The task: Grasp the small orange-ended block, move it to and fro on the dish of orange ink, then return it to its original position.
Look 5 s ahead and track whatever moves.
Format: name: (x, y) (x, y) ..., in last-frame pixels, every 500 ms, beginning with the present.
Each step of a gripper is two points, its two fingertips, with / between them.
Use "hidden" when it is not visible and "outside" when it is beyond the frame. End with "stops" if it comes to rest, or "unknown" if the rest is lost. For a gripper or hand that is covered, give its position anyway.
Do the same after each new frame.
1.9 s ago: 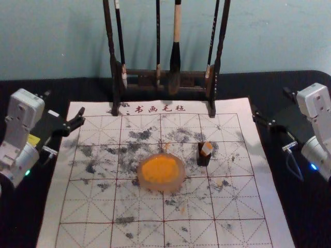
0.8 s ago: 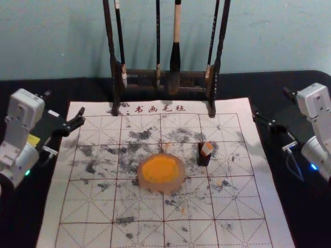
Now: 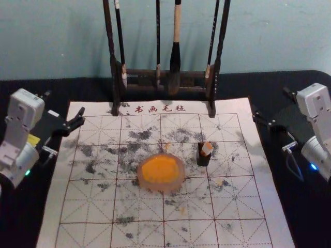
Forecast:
small orange-ended block: (205, 152) (205, 152) (205, 152) (205, 152) (205, 152) (205, 152) (205, 152) (205, 152) (206, 152) (208, 148) (211, 139)
robot's right gripper: (254, 105)/(284, 88) (247, 131)/(275, 113) (230, 166)/(252, 144) (208, 167)/(230, 144) (199, 159)/(221, 138) (195, 156)/(217, 135) (194, 155)/(217, 134) (196, 153)/(214, 136) (201, 148)/(209, 141) (205, 146)/(208, 143) (211, 132)/(214, 129)

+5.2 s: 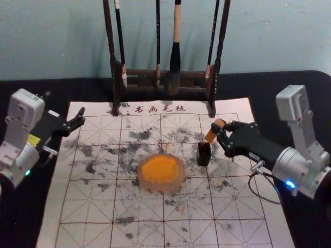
small orange-ended block: (214, 131) (196, 134) (175, 142) (165, 148) (161, 151) (161, 152) (164, 153) (169, 154) (169, 161) (165, 165) (157, 165)
robot's right gripper: (214, 123)/(218, 120) (192, 128)/(196, 124) (171, 138)/(174, 134) (161, 141)/(164, 137) (157, 146)/(160, 142) (157, 146)/(160, 143) (161, 145)/(164, 141) (165, 148)/(168, 144) (168, 154)/(171, 150) (161, 161)/(164, 157) (152, 161)/(155, 157)

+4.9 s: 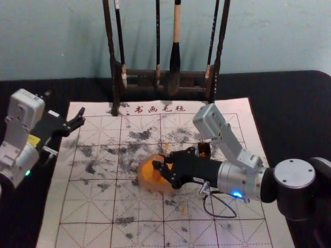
small orange-ended block: (158, 167) (155, 160) (158, 154) (167, 154) (168, 159) (161, 164) (156, 158) (164, 151) (170, 156) (166, 163) (158, 165)
robot's right gripper: (154, 161)/(157, 158) (149, 156)/(152, 152) (155, 146)/(158, 143) (165, 146)/(168, 142) (167, 153)/(170, 150) (157, 158)/(159, 154) (153, 152)/(156, 149) (162, 144)/(165, 141) (168, 150)/(171, 147) (163, 158)/(165, 154) (154, 158)/(157, 154)

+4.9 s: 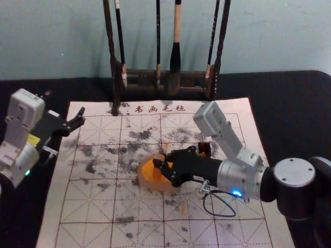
small orange-ended block: (158, 166) (159, 157) (164, 153) (170, 155) (167, 159) (159, 162) (158, 157) (162, 151) (167, 146) (177, 142) (191, 140)
robot's right gripper: (155, 159)/(157, 155) (154, 149)/(157, 145) (161, 145)/(164, 142) (168, 149)/(171, 145) (167, 156)/(170, 153) (156, 159)/(159, 156) (153, 149)/(156, 146) (161, 143)/(164, 140) (163, 140)/(166, 137) (185, 123)/(188, 120) (211, 124)/(214, 122)

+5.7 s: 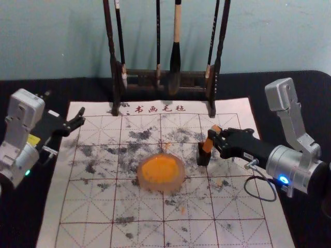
small orange-ended block: (211, 138) (210, 139) (210, 141) (208, 143) (206, 147) (206, 148) (206, 149) (209, 151) stops
robot's right gripper: (210, 130)/(214, 128) (209, 130)/(213, 128) (210, 132)/(214, 130) (207, 136)/(210, 134) (205, 141)/(208, 138) (205, 141)/(208, 139) (199, 143)/(211, 135) (194, 146)/(217, 132) (196, 132)/(222, 118) (225, 114)/(255, 103) (230, 121)/(260, 110)

